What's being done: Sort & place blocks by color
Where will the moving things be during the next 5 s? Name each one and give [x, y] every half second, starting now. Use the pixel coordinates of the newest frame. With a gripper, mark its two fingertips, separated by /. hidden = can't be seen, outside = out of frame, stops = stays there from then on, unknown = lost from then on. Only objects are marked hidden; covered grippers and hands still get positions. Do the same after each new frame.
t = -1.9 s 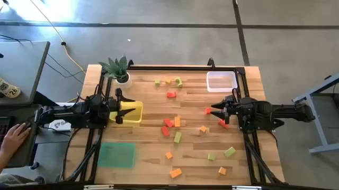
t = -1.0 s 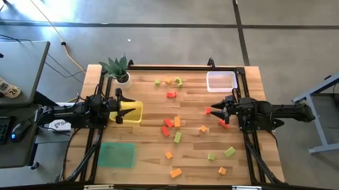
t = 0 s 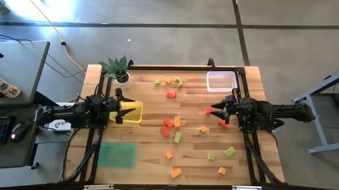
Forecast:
robot's left gripper: [136, 102]/[136, 109] [136, 102]/[136, 109] [136, 102]/[136, 109] [136, 102]/[136, 109] [136, 102]/[136, 109] [135, 101]/[136, 108] [135, 101]/[136, 108] [131, 95]/[131, 102] [128, 91]/[127, 99] [142, 102]/[140, 110] [154, 99]/[152, 107]

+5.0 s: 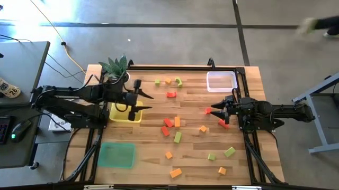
red rectangular block: [165, 131] [165, 131] [165, 131] [165, 131] [165, 131] [165, 131] [165, 131] [166, 131] [162, 129] [151, 120] hidden
robot's left gripper: [154, 99]/[152, 107] [160, 115]/[156, 122] [163, 128]/[159, 133] [166, 129]/[162, 134] [168, 130]/[163, 134] [168, 130]/[163, 134] [168, 129]/[163, 134] [166, 131]/[164, 134] [164, 130]/[162, 132] [153, 117]/[152, 120] [135, 104]/[135, 108]

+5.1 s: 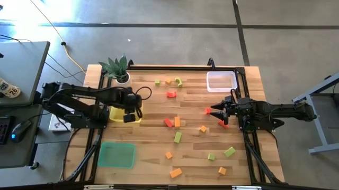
robot's left gripper: [133, 105]/[134, 108] [132, 105]/[132, 109] [132, 103]/[132, 110] [136, 102]/[138, 108] [150, 98]/[154, 102] [157, 97]/[160, 101] stops
robot's right gripper: [210, 113]/[210, 108] [210, 113]/[210, 108] [210, 113]/[210, 108] [210, 113]/[210, 108] [209, 112]/[211, 108] [210, 109]/[210, 106] [215, 111]/[215, 108] [211, 128]/[214, 125] [210, 144]/[218, 143] [209, 152]/[217, 152] [207, 154]/[215, 155]

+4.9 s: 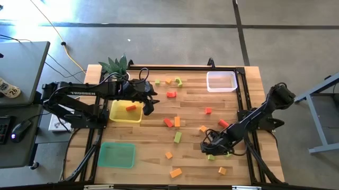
green cube: [211, 157] [211, 157] [208, 157] [195, 139] [195, 109] hidden hidden hidden [217, 85] hidden hidden
robot's left gripper: [157, 95]/[159, 101] [158, 94]/[160, 101] [161, 92]/[163, 99] [162, 91]/[163, 99] [166, 87]/[167, 94] [166, 85]/[168, 92] [169, 97]/[170, 102] [169, 108]/[170, 114] [168, 116]/[167, 124] [165, 121]/[165, 130] [166, 134]/[162, 143]
robot's right gripper: [207, 154]/[215, 155] [208, 156]/[213, 156] [205, 156]/[208, 156] [194, 137]/[196, 137] [195, 107]/[197, 107] [210, 79]/[212, 79] [217, 79]/[220, 79] [219, 81]/[223, 81] [215, 83]/[222, 83] [207, 83]/[214, 84] [191, 88]/[196, 87]

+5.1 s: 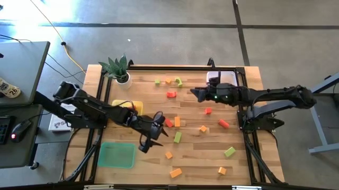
orange cube: [169, 155] [169, 155] [169, 155] [169, 156] [169, 156] [169, 155] hidden hidden hidden hidden [120, 160]
robot's left gripper: [168, 138]/[163, 146] [169, 148]/[164, 155] [172, 151]/[166, 158] [172, 153]/[166, 159] [172, 153]/[166, 159] [170, 154]/[167, 157] [161, 147]/[159, 150] [140, 142]/[139, 146] [119, 148]/[118, 152] [115, 152]/[114, 157] [115, 152]/[114, 159]
robot's right gripper: [190, 90]/[194, 88] [190, 92]/[194, 91] [190, 92]/[194, 91] [190, 93]/[194, 91] [190, 93]/[194, 91] [190, 93]/[194, 91] [190, 94]/[195, 92] [191, 94]/[195, 93] [193, 97]/[198, 95] [193, 99]/[198, 97] [196, 112]/[201, 111]

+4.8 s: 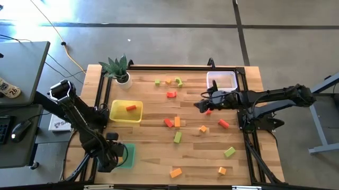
robot's left gripper: [116, 152]/[114, 159] [117, 155]/[115, 162] [128, 152]/[126, 159] [132, 147]/[131, 154] [133, 146]/[131, 153] [133, 146]/[132, 153] [134, 146]/[132, 153] [142, 132]/[142, 139] [152, 117]/[152, 123] [163, 101]/[163, 107] [166, 89]/[167, 96]
robot's right gripper: [194, 105]/[198, 103] [202, 123]/[207, 122] [211, 136]/[217, 135] [226, 152]/[229, 146] [230, 159]/[228, 151] [231, 156]/[228, 148] [229, 153]/[228, 150] [219, 154]/[219, 151] [205, 130]/[206, 127] [199, 98]/[201, 97] [211, 77]/[213, 75]

